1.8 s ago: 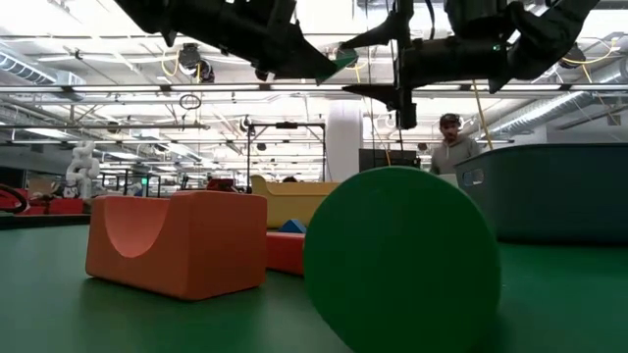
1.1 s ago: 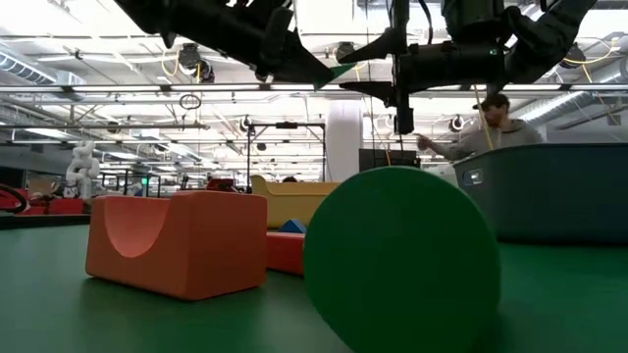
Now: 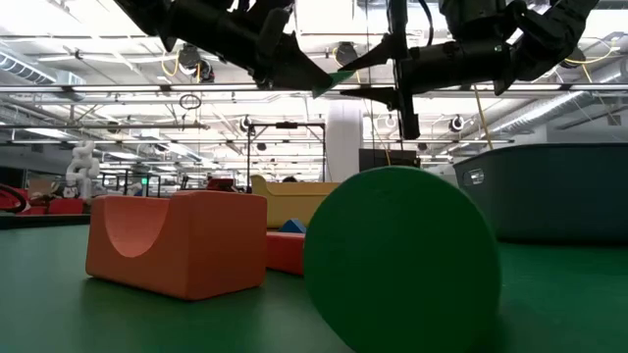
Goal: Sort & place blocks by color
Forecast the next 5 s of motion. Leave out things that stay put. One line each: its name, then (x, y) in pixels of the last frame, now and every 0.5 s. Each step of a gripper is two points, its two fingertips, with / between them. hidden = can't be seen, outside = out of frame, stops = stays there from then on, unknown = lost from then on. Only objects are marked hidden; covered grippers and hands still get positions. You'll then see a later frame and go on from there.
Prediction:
green wedge block: (332, 81) (333, 89) (333, 95) (339, 104) (363, 106) (440, 71) (552, 94) hidden hidden hidden hidden
robot's left gripper: (326, 86)/(331, 82) (328, 93)/(333, 88) (331, 102)/(336, 97) (332, 98)/(339, 90) (335, 89)/(343, 80) (335, 90)/(343, 81) (331, 99)/(339, 90) (318, 122)/(328, 111) (321, 115)/(327, 96) (213, 117)/(221, 95) outside/(53, 7)
robot's right gripper: (340, 75)/(342, 92) (341, 83)/(342, 90) (343, 97)/(343, 99) (344, 94)/(344, 94) (367, 105)/(368, 105) (441, 58)/(441, 58) (556, 102)/(557, 103) (527, 110)/(547, 132) outside/(425, 24) outside outside

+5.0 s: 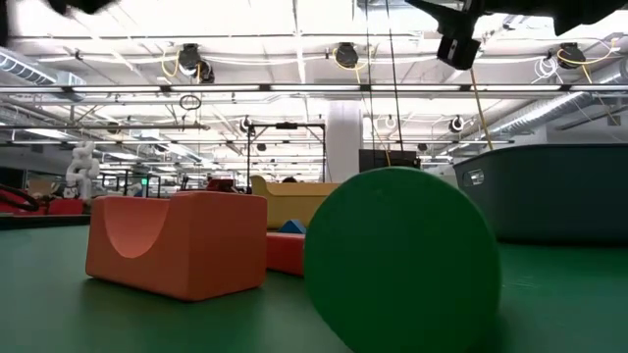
red rectangular block: hidden hidden hidden hidden hidden hidden (308, 93) (355, 83) (358, 81) (322, 117) (294, 152)
robot's left gripper: outside/(53, 7) outside outside outside outside outside (292, 104)/(299, 99) (384, 83)/(388, 79) (362, 88)/(363, 86) (314, 122)/(315, 121) (294, 166)/(295, 166)
robot's right gripper: outside outside outside outside outside outside outside outside outside/(394, 35) (387, 61)/(396, 87) (380, 91)/(392, 115)

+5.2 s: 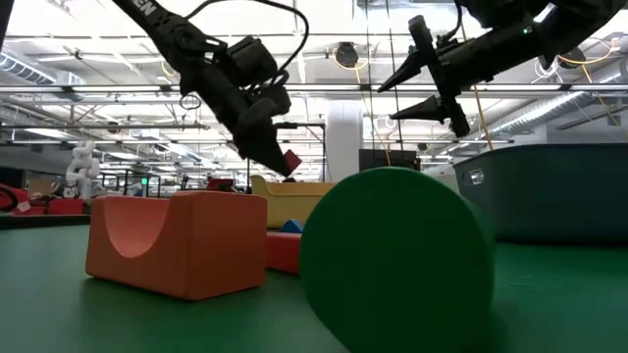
robot's left gripper: (290, 174)/(290, 173) (291, 175)/(295, 170) (261, 141)/(262, 140) (191, 187)/(182, 190) (180, 208)/(170, 210) (175, 218)/(164, 224) (176, 213)/(165, 219) (180, 218)/(171, 223) (180, 213)/(174, 219) (173, 208)/(168, 213) (170, 211)/(166, 214)

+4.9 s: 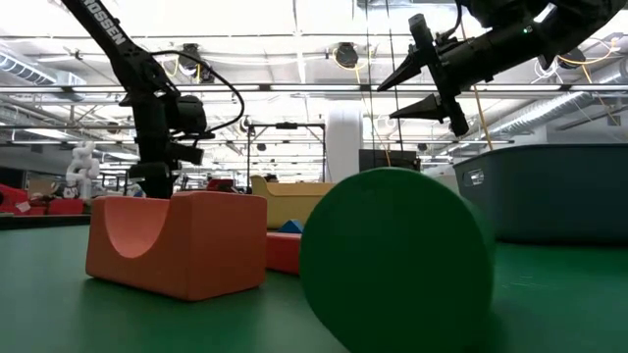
blue rectangular block: hidden hidden hidden (205, 187) (263, 96) (292, 61) (351, 78) (368, 92) (368, 100) (370, 100) (374, 98)
robot's left gripper: (170, 211)/(166, 214) (168, 220)/(165, 225) (174, 221)/(173, 224) (197, 184)/(201, 184) (255, 107)/(260, 96) (285, 76)/(291, 56) (340, 92)/(350, 72) (361, 105)/(373, 90) (354, 113)/(366, 98) (349, 121)/(360, 110) (360, 112)/(369, 100)
robot's right gripper: (379, 90)/(391, 113) (379, 90)/(391, 113) (379, 90)/(391, 113) (374, 77)/(384, 104) (374, 48)/(380, 83) (396, 6)/(402, 49) (413, 39)/(431, 81) (401, 71)/(422, 111) (380, 64)/(397, 104) (374, 74)/(391, 114) (376, 79)/(389, 109)

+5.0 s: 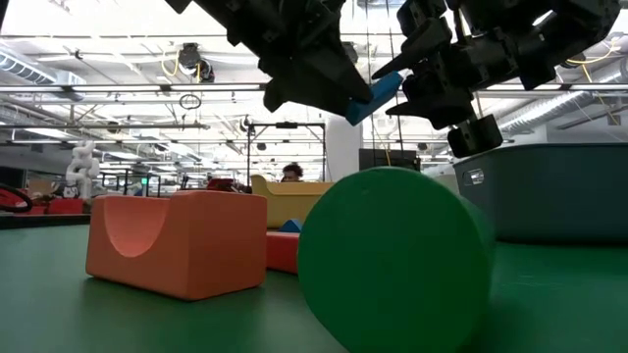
blue rectangular block: (374, 98) (376, 103) (375, 101) (403, 101) (435, 130) (461, 158) hidden hidden hidden hidden hidden
robot's left gripper: (360, 112)/(369, 100) (359, 113)/(369, 102) (362, 105)/(384, 75) (367, 100)/(394, 61) (372, 108)/(391, 67) (368, 117)/(385, 80) (350, 139)/(366, 104) (276, 179)/(273, 163) (293, 189)/(292, 187) (301, 236)/(303, 245) (297, 242)/(297, 246)
robot's right gripper: (376, 79)/(389, 109) (380, 91)/(385, 102) (380, 93)/(383, 100) (403, 97)/(405, 103) (443, 129)/(446, 132) (466, 154)/(469, 157) (456, 138)/(470, 152) (434, 40)/(439, 67) (426, 21)/(428, 51) (416, 24)/(417, 56) (413, 29)/(415, 60)

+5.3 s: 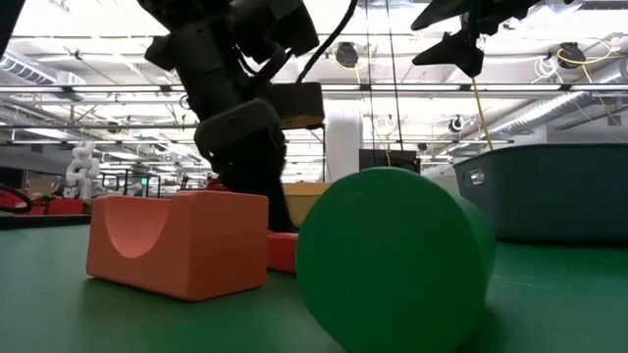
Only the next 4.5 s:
blue triangular block: hidden hidden (350, 59) (354, 57) (354, 58) (353, 57) (350, 57) (346, 58) (353, 70) (380, 97)
robot's left gripper: (291, 236)/(292, 238) (321, 105)/(328, 98) (354, 61)/(363, 51) (355, 62)/(363, 54) (358, 62)/(365, 53) (356, 66)/(363, 58) (354, 65)/(373, 44) (350, 68)/(374, 43) stops
robot's right gripper: (413, 29)/(415, 60) (406, 27)/(416, 64) (384, 20)/(392, 68) (354, 33)/(359, 80) (348, 37)/(350, 71) (349, 54)/(349, 63) (349, 51)/(349, 52) (349, 53)/(349, 53) (354, 76)/(354, 76) (389, 98)/(389, 98)

